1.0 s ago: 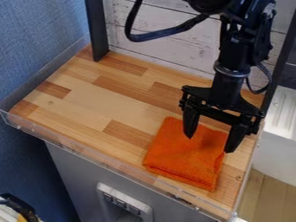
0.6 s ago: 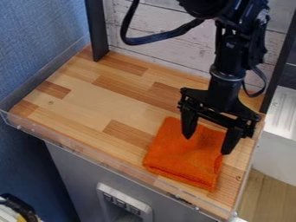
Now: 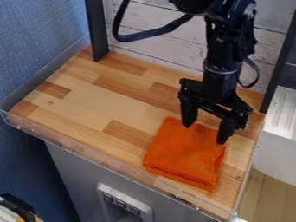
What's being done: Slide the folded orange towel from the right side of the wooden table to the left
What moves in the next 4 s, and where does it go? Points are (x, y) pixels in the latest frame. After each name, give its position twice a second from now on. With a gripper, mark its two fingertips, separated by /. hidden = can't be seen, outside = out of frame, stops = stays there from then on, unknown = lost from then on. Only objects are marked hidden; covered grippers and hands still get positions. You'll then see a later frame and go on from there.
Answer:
folded orange towel: (186, 152) (186, 152) (186, 152) (186, 152) (186, 153) (178, 150) (146, 136) (113, 126) (101, 123)
black robot gripper: (187, 127)/(220, 143) (196, 116)/(223, 130) (213, 124)/(220, 127) (213, 130)/(219, 133) (210, 135)/(215, 138) (198, 135)/(204, 138) (164, 121)/(169, 123) (131, 111)/(135, 113) (115, 108)/(120, 109)

